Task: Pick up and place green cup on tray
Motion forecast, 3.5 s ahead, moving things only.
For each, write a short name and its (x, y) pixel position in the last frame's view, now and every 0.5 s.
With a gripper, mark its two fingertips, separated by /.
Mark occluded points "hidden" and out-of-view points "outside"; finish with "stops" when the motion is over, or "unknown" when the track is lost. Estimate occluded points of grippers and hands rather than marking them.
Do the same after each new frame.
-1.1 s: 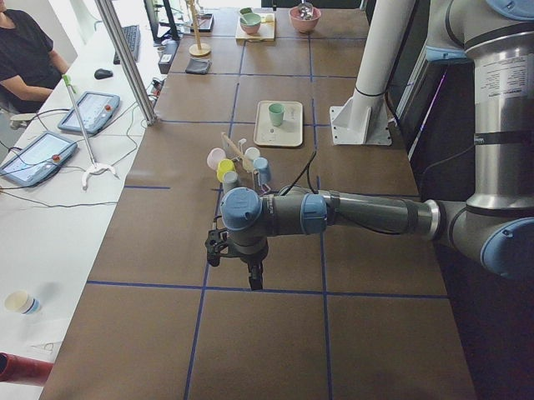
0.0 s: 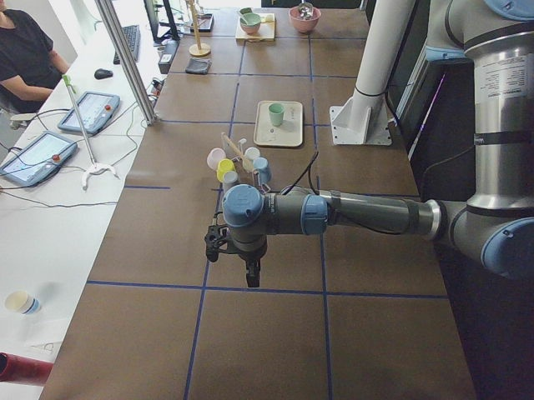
robot's left gripper: (256, 281)/(256, 251) (260, 290)/(263, 261) (268, 288)/(272, 258) stops

